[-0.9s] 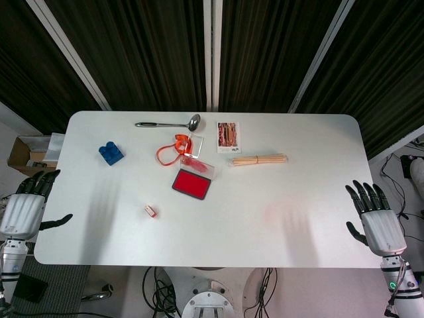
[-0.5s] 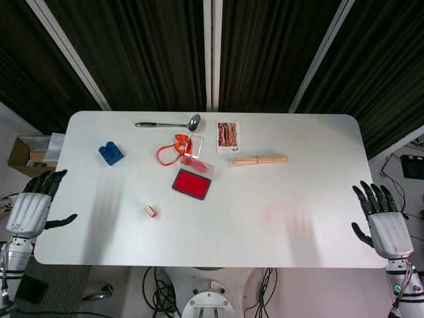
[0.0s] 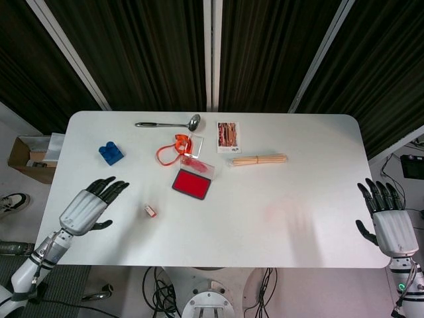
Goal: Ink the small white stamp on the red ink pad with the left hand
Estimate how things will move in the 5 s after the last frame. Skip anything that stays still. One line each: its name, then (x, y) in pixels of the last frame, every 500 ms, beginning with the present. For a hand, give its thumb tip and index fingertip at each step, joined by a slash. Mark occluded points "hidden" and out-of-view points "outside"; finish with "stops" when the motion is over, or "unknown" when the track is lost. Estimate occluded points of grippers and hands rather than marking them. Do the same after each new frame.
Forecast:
small white stamp: (150, 211) (150, 211) (150, 211) (150, 211) (150, 211) (150, 212) (150, 212) (157, 203) (172, 182) (182, 178) (184, 181)
left robot hand: (112, 222)/(129, 184) (127, 217)/(152, 188) (136, 218)/(155, 198) (142, 218)/(158, 203) (146, 217)/(158, 206) (147, 216)/(157, 207) (149, 216)/(156, 207) (155, 207)/(161, 199) (173, 186)/(176, 178) (183, 183)/(186, 175) (186, 185)/(188, 177)
right robot hand: (357, 221)/(358, 184) (357, 221)/(358, 184) (356, 221)/(357, 184) (357, 221)/(358, 184) (359, 221)/(361, 184) (359, 221)/(361, 184) (359, 221)/(361, 184) (360, 222)/(362, 184) (364, 221)/(368, 184) stops

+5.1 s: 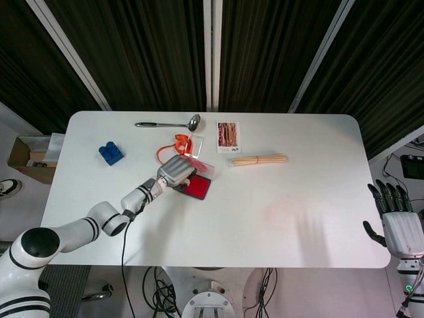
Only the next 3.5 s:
small white stamp: (185, 182) (185, 182) (184, 176) (155, 191) (146, 201) stops
left robot hand: (186, 185)/(189, 178) (187, 185)/(189, 178) (186, 181)/(188, 172) (157, 196)/(159, 188) (148, 205)/(150, 197) stops

